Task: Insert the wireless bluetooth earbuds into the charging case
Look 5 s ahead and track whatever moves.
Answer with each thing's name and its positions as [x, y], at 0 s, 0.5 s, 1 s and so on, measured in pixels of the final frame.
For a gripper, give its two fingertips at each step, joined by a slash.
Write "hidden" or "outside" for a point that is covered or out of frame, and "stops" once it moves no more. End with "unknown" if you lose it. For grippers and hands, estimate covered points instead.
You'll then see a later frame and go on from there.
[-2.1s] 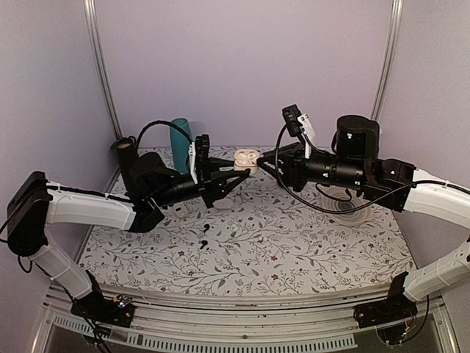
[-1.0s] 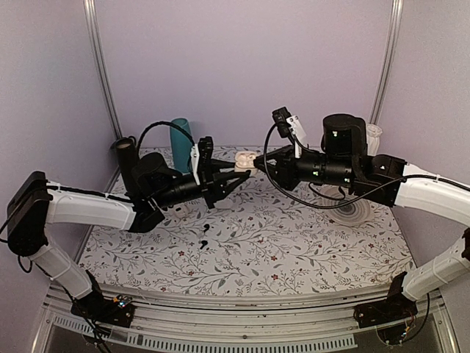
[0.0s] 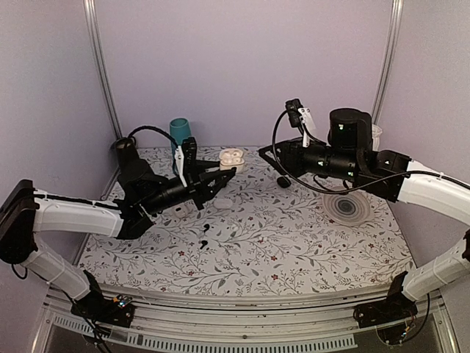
cream earbud charging case: [231, 160] [206, 151] [187, 147] [184, 150] [185, 151] [189, 152] [195, 154] [195, 152] stops
robot's left gripper: [230, 165]/[233, 171] [197, 152]/[201, 156] [188, 153]/[191, 157] [184, 156]/[188, 160] [185, 157]/[189, 161] [188, 159]/[192, 163] [194, 161]/[198, 165] [196, 158]/[199, 162] stops
robot's right gripper: [260, 152]/[270, 149] [249, 165]/[261, 166] [235, 176]/[247, 177] [233, 189]/[244, 189] [234, 189]/[245, 188] [240, 191]/[246, 190] [259, 208]/[264, 206] [261, 213]/[266, 211] [248, 197]/[255, 195] [244, 189]/[255, 187] [241, 192]/[251, 190]

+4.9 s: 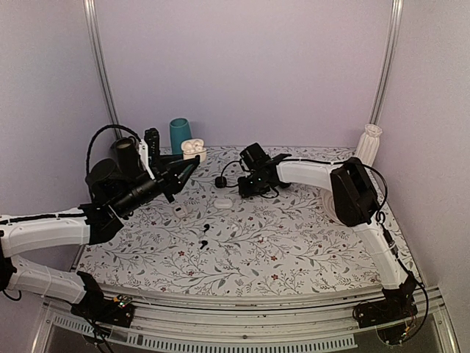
robot's right gripper: [241, 192]/[251, 191] [242, 193]/[251, 190] [244, 193]/[249, 192] [249, 197]/[253, 196] [263, 210]/[267, 209] [275, 222]/[280, 221] [269, 214]/[278, 212] [272, 220]/[280, 219] stops

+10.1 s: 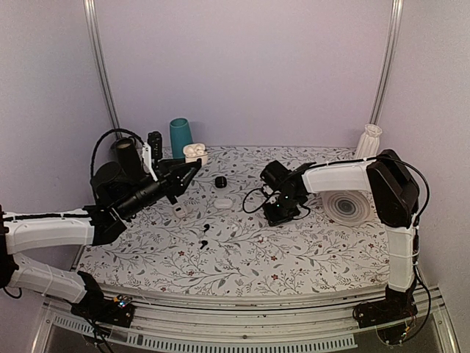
cream earbud charging case: [195, 154] [198, 156] [202, 158] [208, 162] [202, 158] stops
robot's left gripper: [195, 160]/[199, 163] [198, 162]/[201, 165] [202, 164]/[206, 167] [208, 168]/[211, 171] [202, 164]/[206, 167] stops
robot's right gripper: [270, 224]/[275, 223] [270, 223]/[274, 223] [270, 218]/[273, 219] [277, 218]/[279, 220] [300, 222]/[302, 224] [303, 228]/[305, 231] [302, 230]/[308, 238] [296, 213]/[310, 220] [298, 230]/[310, 227] [298, 234]/[306, 230] [297, 236]/[303, 232]

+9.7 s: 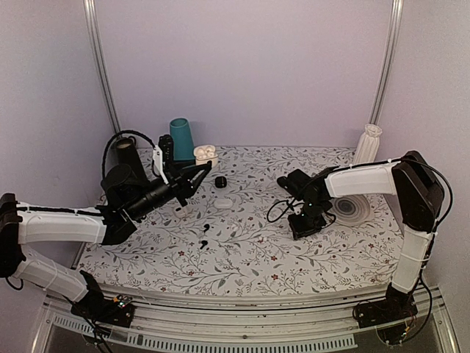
cream earbud charging case: [206, 157] [206, 157] [207, 157] [208, 157] [209, 157] [211, 157] [214, 160] [223, 160] [235, 160] [242, 161] [246, 162]
robot's left gripper: [206, 162]/[210, 166] [206, 163]/[210, 167] [207, 163]/[210, 167] [209, 163]/[213, 167] [210, 163]/[214, 166] [210, 163]/[214, 166] [214, 166]/[217, 170] [221, 165]/[224, 169] [233, 165]/[236, 169] [243, 166]/[246, 171] [245, 167]/[248, 172]
robot's right gripper: [295, 239]/[304, 236] [296, 239]/[305, 236] [298, 239]/[305, 238] [299, 239]/[303, 238] [298, 238]/[301, 237] [295, 237]/[299, 236] [291, 224]/[295, 224] [284, 178]/[287, 178] [268, 151]/[271, 151] [250, 145]/[253, 145] [237, 154]/[240, 154]

